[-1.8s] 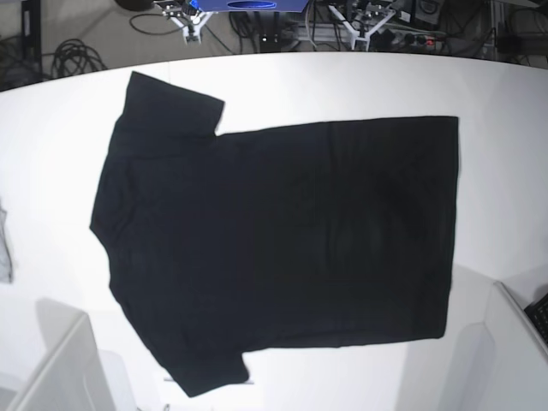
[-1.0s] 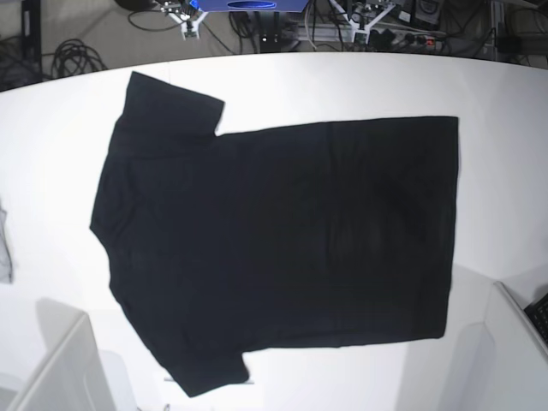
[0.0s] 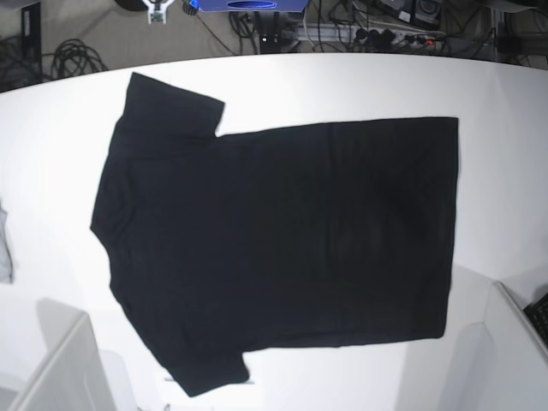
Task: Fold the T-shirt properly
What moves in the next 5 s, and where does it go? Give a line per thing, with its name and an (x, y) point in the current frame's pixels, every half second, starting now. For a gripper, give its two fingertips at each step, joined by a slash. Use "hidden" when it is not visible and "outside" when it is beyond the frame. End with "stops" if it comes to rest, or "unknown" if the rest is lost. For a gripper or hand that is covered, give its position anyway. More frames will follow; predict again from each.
black T-shirt: (269, 235) (269, 235) (269, 235) (269, 235) (269, 235) (269, 235) (269, 235) (269, 235) (269, 232) (270, 222) (271, 211)
robot's left gripper: outside outside (422, 23)/(421, 23) (474, 72)/(474, 72) (472, 87)/(472, 87) (485, 109)/(452, 114) (488, 99)/(464, 114) (471, 129)/(448, 144) (444, 137)/(435, 143) (440, 134)/(439, 135) (444, 121)/(443, 122)
robot's right gripper: outside (135, 8)/(135, 8) (89, 54)/(89, 54) (97, 110)/(97, 110) (122, 126)/(106, 114) (128, 123)/(113, 112) (143, 119)/(134, 114) (140, 114)/(139, 114) (140, 115)/(139, 114) (142, 107)/(142, 106) (145, 86)/(145, 86)

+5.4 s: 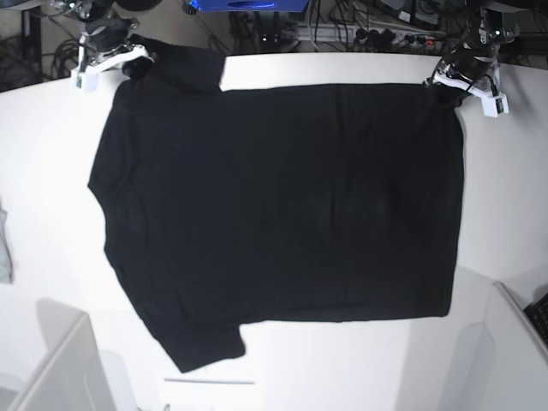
black T-shirt: (271, 203) (272, 207) (274, 215) (276, 223) (277, 231) (276, 239) (275, 244) stops
robot's left gripper: (444, 110)/(443, 110) (446, 133)/(445, 133) (442, 159)/(440, 159) (447, 172)/(446, 172) (451, 171)/(449, 172) (455, 180)/(454, 181) (456, 196)/(455, 197) (459, 200)/(457, 201) (472, 210)/(454, 226) (507, 180)/(487, 203) (493, 151)/(475, 172)
robot's right gripper: (135, 82)/(134, 82) (132, 116)/(131, 115) (140, 158)/(139, 157) (142, 180)/(141, 180) (144, 201)/(143, 201) (147, 221)/(147, 220) (150, 237)/(149, 237) (150, 238)/(150, 238) (153, 244)/(142, 235) (103, 216)/(92, 199) (110, 181)/(99, 156)

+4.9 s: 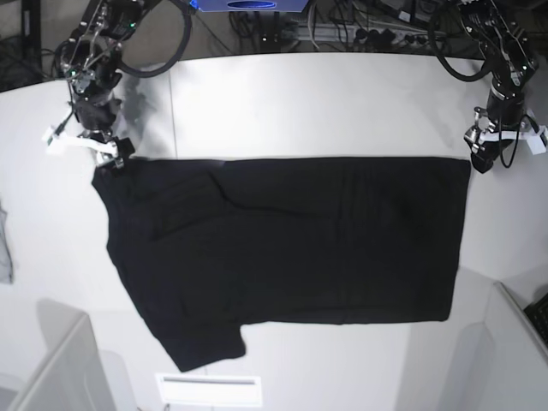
black T-shirt: (274, 247) (274, 246) (274, 246) (274, 246) (274, 227) (274, 207) (274, 185) (275, 172) (276, 164) stops
robot's left gripper: (498, 152)/(480, 173) (484, 162)/(469, 184) (470, 172)/(454, 193) (459, 176)/(458, 177) (466, 157)/(465, 158) (467, 140)/(466, 141) (467, 115)/(465, 116) (467, 100)/(465, 101) (466, 93)/(464, 94) (512, 83)/(490, 102) outside/(526, 163)
robot's right gripper: (109, 180)/(99, 154) (110, 178)/(103, 152) (110, 189)/(104, 163) (107, 170)/(107, 169) (100, 151)/(100, 150) (96, 134)/(96, 133) (96, 107)/(95, 106) (95, 91)/(95, 90) (100, 92)/(100, 91) (100, 101)/(92, 83) (58, 157)/(48, 139)

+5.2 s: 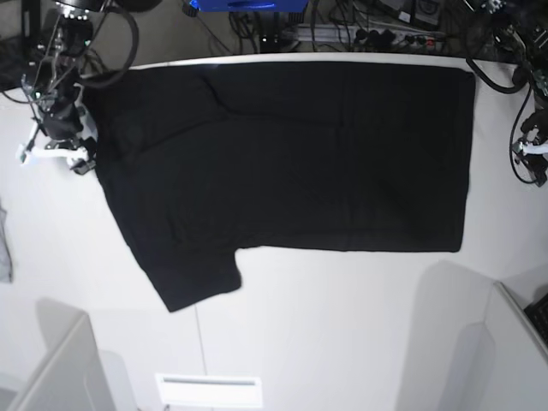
robot's left gripper: outside/(538, 186) (545, 206)/(515, 223) (534, 238)/(502, 251) (534, 229)/(504, 243) (527, 229)/(496, 243) (507, 241)/(467, 255) (492, 238)/(453, 248) (475, 244)/(436, 255) (448, 250)/(447, 250) (447, 255)/(446, 255) (454, 259)/(452, 259)
robot's right gripper: (79, 178)/(68, 161) (111, 256)/(96, 240) (138, 298)/(114, 282) (157, 287)/(133, 277) (153, 278)/(150, 277) (153, 277)/(152, 277) (154, 278)/(153, 277) (155, 277)/(154, 277) (156, 277)/(155, 277) (160, 284)/(159, 283) (147, 289)/(147, 288)

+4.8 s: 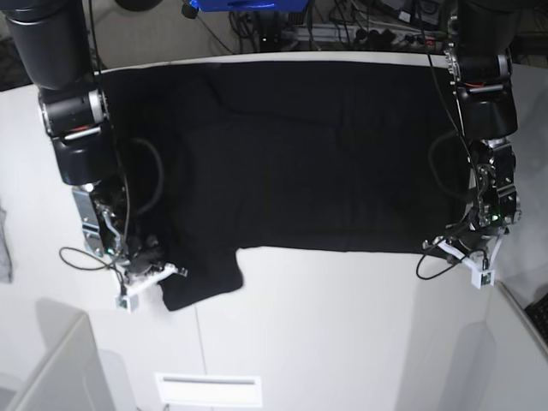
black T-shirt: (276, 164) (276, 164) (277, 160) (277, 154) (279, 143) (280, 134) (280, 129) (282, 123) (283, 121) (284, 120) (286, 117)
robot's left gripper: (450, 263)/(448, 263) (451, 255)/(450, 255) (470, 246)/(469, 246) (469, 219)/(468, 219) (476, 204)/(475, 204) (475, 192)/(473, 192) (473, 183)/(472, 182) (476, 169)/(474, 169) (481, 153)/(480, 152) (479, 134)/(478, 134) (488, 129)/(483, 127)
robot's right gripper: (162, 286)/(161, 286) (149, 289)/(148, 289) (148, 274)/(148, 274) (149, 257)/(148, 256) (127, 237)/(126, 237) (113, 219)/(113, 219) (112, 199)/(112, 198) (105, 179)/(104, 178) (112, 151)/(112, 150) (115, 137)/(115, 136) (118, 132)/(117, 132)

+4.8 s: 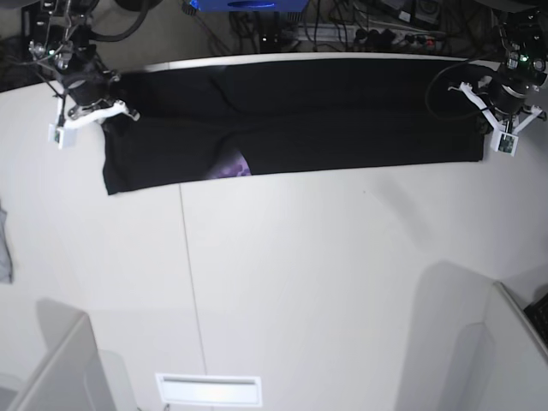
black T-shirt: (284, 119) (288, 114) (288, 114) (289, 122) (293, 159) (293, 180) stops
robot's left gripper: (479, 131)/(478, 131) (503, 133)/(467, 122) (467, 133)/(467, 133) (458, 128)/(457, 128) (455, 165)/(455, 165) (458, 192)/(458, 192) (482, 219)/(482, 219) (528, 167)/(516, 172) (500, 165)/(465, 175) (484, 182)/(452, 193) (465, 180)/(463, 181)
robot's right gripper: (116, 136)/(115, 135) (123, 138)/(109, 129) (128, 153)/(127, 153) (128, 140)/(128, 140) (125, 179)/(125, 179) (126, 205)/(126, 205) (121, 241)/(121, 241) (129, 214)/(128, 214) (138, 197)/(138, 197) (139, 191)/(139, 191) (139, 191)/(138, 191)

